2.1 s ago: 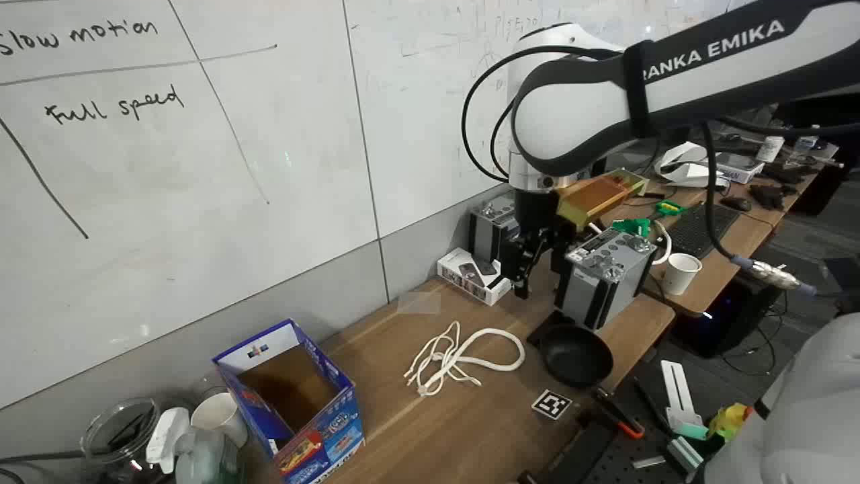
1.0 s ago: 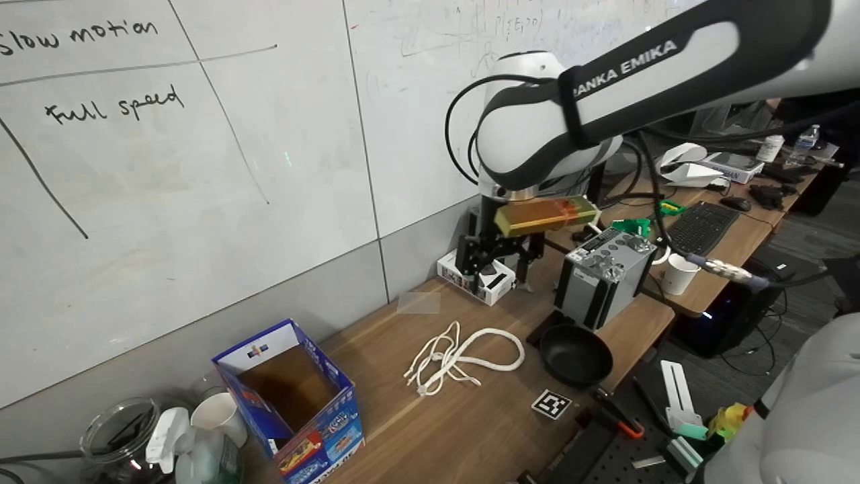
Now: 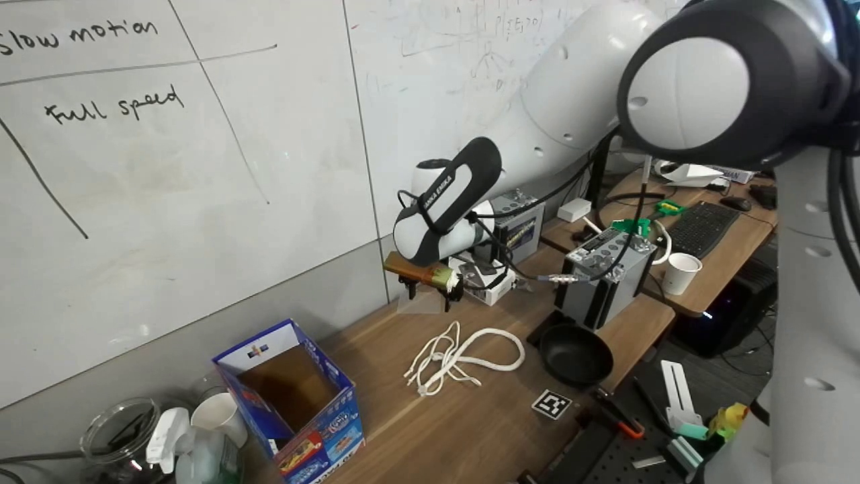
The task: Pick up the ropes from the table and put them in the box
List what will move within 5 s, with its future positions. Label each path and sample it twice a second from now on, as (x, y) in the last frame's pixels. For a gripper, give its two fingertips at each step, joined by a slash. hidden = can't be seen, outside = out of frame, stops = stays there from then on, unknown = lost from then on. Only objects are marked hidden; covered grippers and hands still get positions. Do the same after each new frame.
gripper: (447, 308)/(414, 297) (452, 331)/(427, 314) (455, 344)/(430, 328) (455, 343)/(430, 328) (454, 348)/(429, 334) (450, 351)/(424, 339) stops

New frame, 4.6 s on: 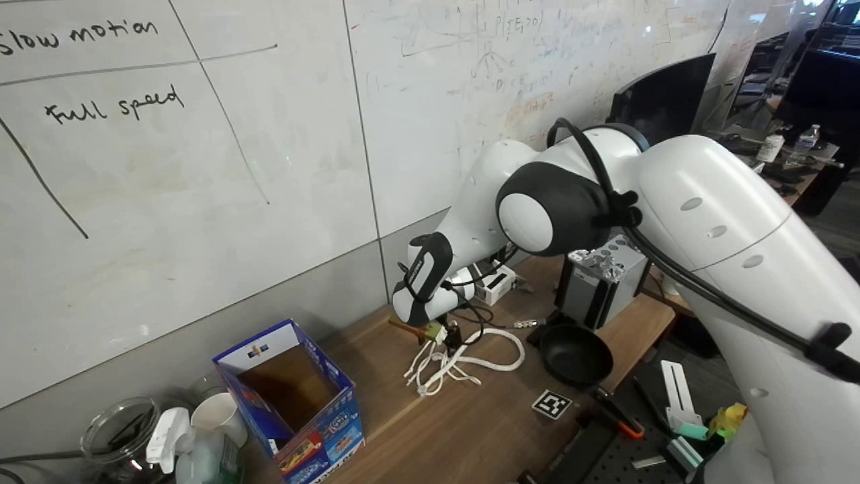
thin white rope: (433, 360) (433, 360) (428, 358) (422, 356) (415, 351) (407, 345) (382, 324) (350, 300) (298, 285) (277, 319) (272, 350)
thick white rope: (478, 356) (478, 356) (473, 353) (467, 350) (464, 347) stops
gripper: (450, 353)/(424, 343) (451, 355)/(424, 344) (450, 354)/(424, 344) (441, 350)/(429, 345) (437, 347)/(435, 346) (422, 335)/(420, 334) (394, 304)/(391, 303) (353, 265)/(349, 265) (294, 243)/(290, 243) (273, 276)/(269, 276) (267, 307)/(264, 308)

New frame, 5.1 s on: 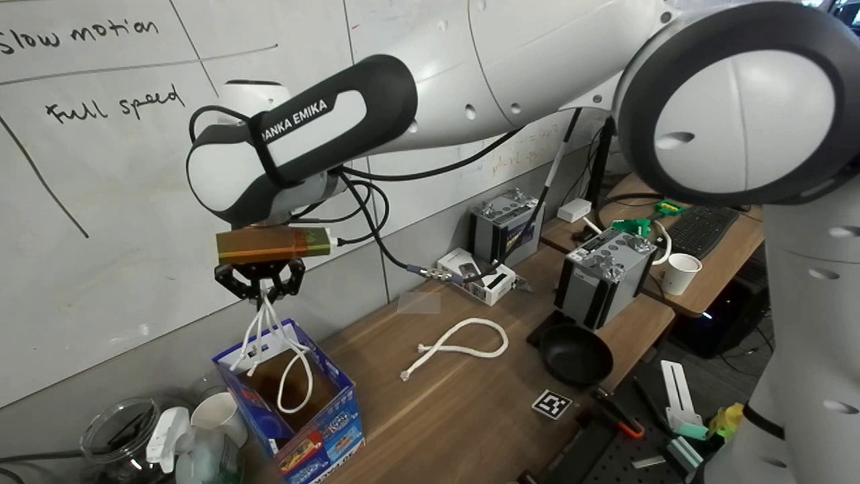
gripper: (267, 310)/(263, 311) (270, 335)/(266, 336) (274, 349)/(271, 350) (294, 343)/(267, 355) (340, 303)/(295, 317) (417, 277)/(378, 291) (477, 284)/(442, 296) (495, 293)/(464, 303) (505, 305)/(475, 313) (511, 315)/(482, 323) (514, 324)/(486, 331)

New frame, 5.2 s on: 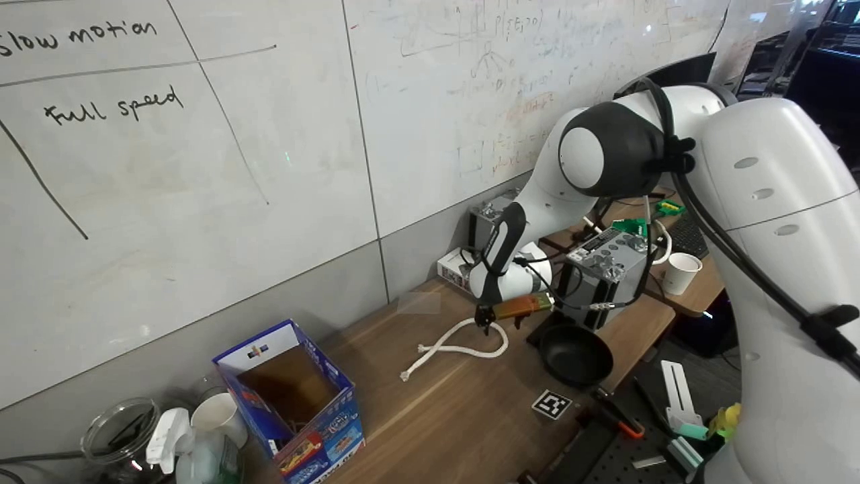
thick white rope: (461, 344) (461, 344) (461, 344) (461, 344) (451, 344) (425, 345) (393, 331) (357, 314) (321, 301) (285, 287) (261, 287)
gripper: (516, 326)/(487, 333) (517, 329)/(489, 335) (518, 333)/(489, 338) (515, 334)/(491, 339) (504, 334)/(497, 336) (477, 332)/(474, 333) (420, 301)/(417, 301) (365, 266)/(362, 267) (312, 229)/(307, 230) (290, 226)/(284, 228) (274, 228)/(268, 231)

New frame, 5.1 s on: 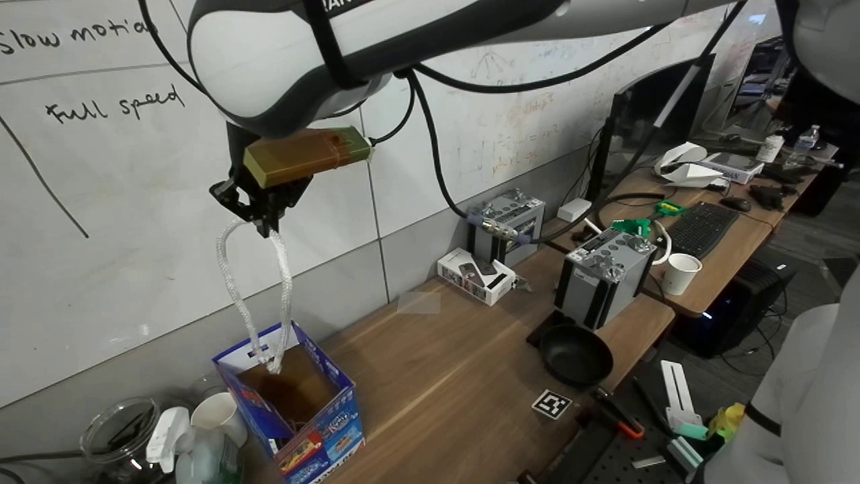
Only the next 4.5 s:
thick white rope: (257, 289) (263, 302) (270, 329) (288, 355) (301, 390) stops
gripper: (272, 229)/(266, 231) (274, 243)/(268, 246) (279, 268)/(274, 271) (286, 275)/(271, 282) (302, 265)/(260, 287) (373, 249)/(331, 282) (472, 256)/(433, 292) (559, 272)/(523, 298) (596, 268)/(563, 288) (599, 268)/(567, 288)

